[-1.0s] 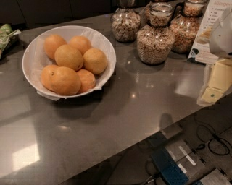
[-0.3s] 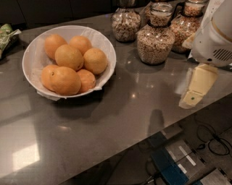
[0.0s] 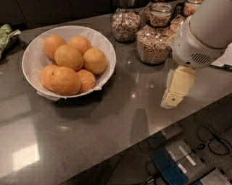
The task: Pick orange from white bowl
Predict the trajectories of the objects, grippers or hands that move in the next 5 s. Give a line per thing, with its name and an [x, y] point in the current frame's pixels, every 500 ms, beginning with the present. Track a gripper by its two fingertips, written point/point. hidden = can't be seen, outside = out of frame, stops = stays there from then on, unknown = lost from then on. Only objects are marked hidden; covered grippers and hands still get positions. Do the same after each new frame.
robot gripper with cream fingers: [162, 106]/[167, 43] [157, 107]/[163, 43] [144, 109]/[152, 43] [129, 113]/[132, 39] [115, 116]/[113, 35] [105, 119]/[105, 40] [91, 119]/[90, 42] [82, 115]/[80, 44] [80, 110]/[78, 50] [78, 105]/[76, 53] [74, 103]/[72, 53]

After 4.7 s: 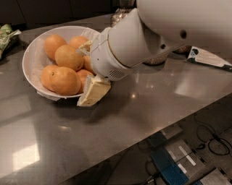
robot gripper with cream fingers: [78, 105]/[76, 52] [72, 102]/[71, 53] [69, 103]/[67, 54] [65, 104]/[63, 56] [58, 103]/[57, 59] [58, 102]/[56, 62] [59, 102]/[57, 65] [60, 100]/[58, 66] [59, 97]/[59, 66] [59, 97]/[59, 66] [61, 94]/[60, 63]

